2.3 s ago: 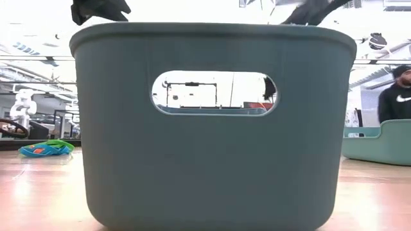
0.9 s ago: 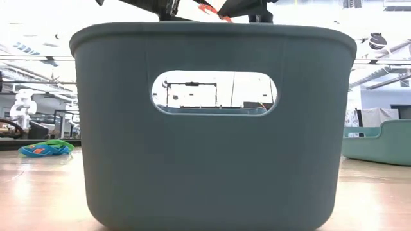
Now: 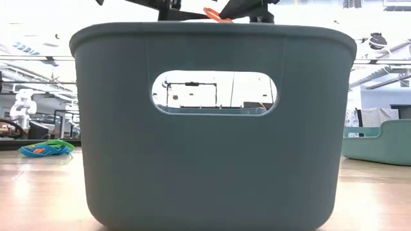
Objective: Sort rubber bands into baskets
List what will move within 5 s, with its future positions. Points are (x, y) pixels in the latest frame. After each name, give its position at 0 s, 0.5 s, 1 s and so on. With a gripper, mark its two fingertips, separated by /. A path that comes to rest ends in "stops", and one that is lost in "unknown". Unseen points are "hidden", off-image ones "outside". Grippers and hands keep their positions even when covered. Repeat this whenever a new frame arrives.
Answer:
orange rubber band: (218, 16) (217, 14) (193, 14) hidden hidden hidden hidden hidden hidden hidden hidden
left gripper: (214, 17)/(218, 1) (215, 10)/(216, 7) (206, 13)/(205, 8) outside outside outside outside outside (106, 27)/(110, 21) (140, 26)/(145, 19) (143, 22)/(148, 18)
right gripper: (219, 15)/(222, 19) (219, 16)/(222, 20) (223, 15)/(222, 1) (228, 17)/(240, 3) (228, 16)/(239, 4) (228, 12)/(238, 2) (227, 8)/(237, 0) outside outside outside outside

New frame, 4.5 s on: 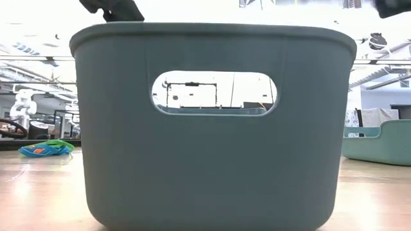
left gripper: (140, 26)/(145, 19) (143, 22)/(148, 18) (140, 20)/(145, 16) (136, 19)/(140, 14) (138, 22)/(142, 19) (138, 22)/(141, 19) (139, 23)/(143, 19) (142, 24)/(146, 20) (146, 24)/(150, 21) (148, 24)/(152, 20) (146, 21)/(151, 16)

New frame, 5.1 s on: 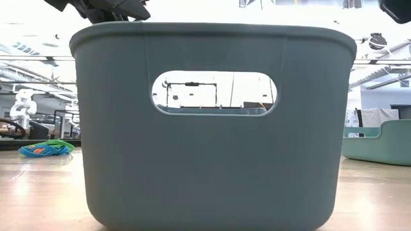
orange rubber band: hidden hidden hidden hidden hidden (393, 116) (385, 87) hidden hidden (410, 164) (409, 165)
green rubber band: hidden hidden hidden hidden hidden (402, 118) (396, 98) hidden hidden hidden hidden
left gripper: (146, 20)/(151, 15) (146, 20)/(151, 16) (145, 20)/(150, 16) (143, 19)/(149, 15) (142, 18)/(144, 7) (152, 17)/(152, 2) (162, 10)/(166, 7) (164, 13)/(168, 9) stops
right gripper: outside outside outside outside outside (389, 90)/(397, 89) (384, 66)/(391, 65) (397, 73)/(401, 71) (410, 80)/(410, 77) (391, 118)/(407, 121) (399, 149)/(410, 149)

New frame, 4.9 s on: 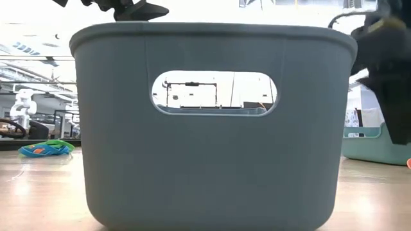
orange rubber band: (410, 164) (408, 166) (408, 163) (408, 136) (408, 114) (407, 114) (404, 129) (398, 161) (392, 158) (369, 118) (295, 20)
left gripper: (166, 15)/(170, 11) (166, 15)/(170, 11) (166, 15)/(170, 11) (166, 15)/(170, 11) (166, 15)/(170, 11) (166, 15)/(170, 11) (166, 15)/(170, 11) (166, 15)/(169, 11) (165, 15)/(169, 12) (168, 15)/(173, 9) (191, 10)/(196, 0)
right gripper: (396, 144)/(410, 144) (409, 169)/(410, 168) (410, 167)/(410, 167) (410, 135)/(410, 135) (410, 110)/(410, 109) (410, 110)/(410, 109) (407, 123)/(410, 123) (395, 154)/(407, 155) (373, 157)/(386, 154) (348, 104)/(358, 103) (284, 16)/(292, 16)

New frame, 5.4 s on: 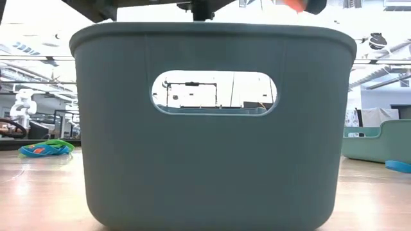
orange rubber band: (293, 3) (297, 2) (298, 2) (288, 7) (280, 8) (275, 9) (280, 4) (114, 3) hidden hidden hidden
left gripper: (236, 0)/(231, 0) (254, 0)/(250, 0) (268, 1)/(265, 0) (268, 7)/(268, 0) (268, 10)/(274, 3) (268, 9)/(277, 0) (270, 4)/(272, 1) (112, 0)/(118, 0) outside outside outside
right gripper: (283, 0)/(289, 0) (283, 0)/(289, 0) (281, 0)/(288, 0) (275, 0)/(280, 0) (270, 0)/(276, 0) (265, 0)/(271, 0) (263, 4)/(270, 0) (279, 27)/(272, 9) (266, 26)/(259, 8) (253, 25)/(246, 7) (251, 25)/(246, 4)

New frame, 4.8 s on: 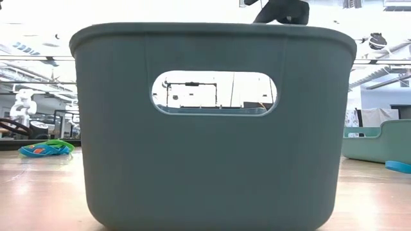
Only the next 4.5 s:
left gripper: outside outside (124, 22)/(129, 21) (109, 83)/(125, 83) (125, 132)/(145, 132) (128, 144)/(148, 144) (130, 146)/(148, 146) stops
right gripper: (251, 25)/(246, 4) (250, 25)/(245, 5) (268, 29)/(263, 21) (266, 31)/(253, 24) (261, 25)/(236, 17) (262, 23)/(239, 12) (265, 25)/(242, 15) (265, 25)/(243, 15) (270, 26)/(250, 14) (272, 26)/(254, 14)

